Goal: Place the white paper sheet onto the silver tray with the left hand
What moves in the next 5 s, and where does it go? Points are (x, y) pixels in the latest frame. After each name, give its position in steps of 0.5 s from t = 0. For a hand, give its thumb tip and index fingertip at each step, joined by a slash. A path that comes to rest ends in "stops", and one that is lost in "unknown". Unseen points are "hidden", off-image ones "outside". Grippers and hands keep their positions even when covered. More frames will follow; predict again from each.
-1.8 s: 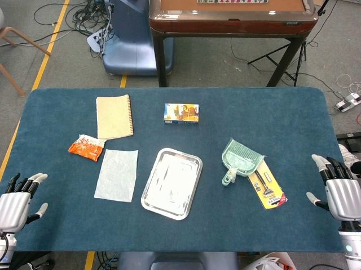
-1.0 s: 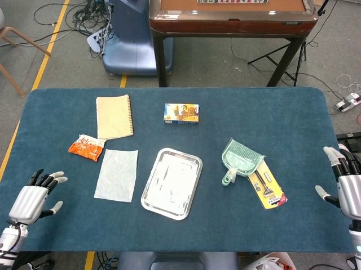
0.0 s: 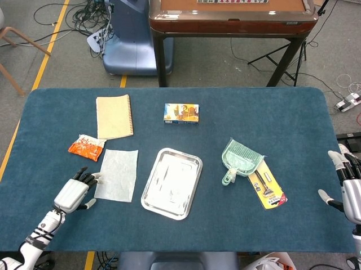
white paper sheet: (117, 175) (117, 175) (118, 174) (122, 171) (126, 166) (128, 163) (129, 162) (132, 157) (152, 159) (169, 178) (172, 186)
left hand: (95, 199)/(103, 182) (95, 199)/(103, 181) (96, 198)/(105, 180) (102, 196)/(110, 178) (108, 191)/(116, 176) (113, 184)/(120, 171) (118, 180)/(124, 163) (128, 169)/(135, 151) (149, 172)/(159, 152) (161, 192)/(172, 173) (157, 199)/(167, 182)
right hand: (319, 190)/(329, 151) (321, 191)/(331, 153) (323, 192)/(334, 154) (326, 193)/(338, 155) (328, 194)/(341, 156) (330, 195)/(344, 157) (332, 195)/(345, 157) (333, 196)/(346, 158) (334, 198)/(349, 160) stops

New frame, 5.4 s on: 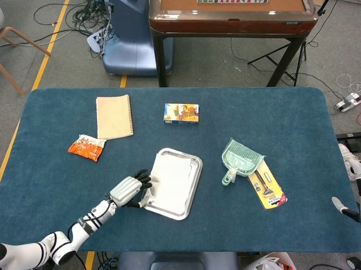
left hand: (149, 195)/(158, 181) (141, 187)/(150, 174) (135, 178)/(144, 166) (143, 173)/(147, 162) (148, 171)/(152, 161) (151, 170)/(154, 160) (154, 169)/(156, 159) (156, 169)/(159, 159) (154, 166)/(158, 155) (127, 162)/(129, 144) (90, 171)/(87, 149)
right hand: (333, 197)/(349, 160) (332, 198)/(348, 161) (331, 198)/(347, 161) (331, 198)/(346, 161) (332, 198)/(347, 161) (334, 199)/(351, 162) (335, 199)/(352, 162) (337, 200)/(354, 163) (337, 200)/(353, 163) (329, 198)/(339, 160) (314, 196)/(317, 158)

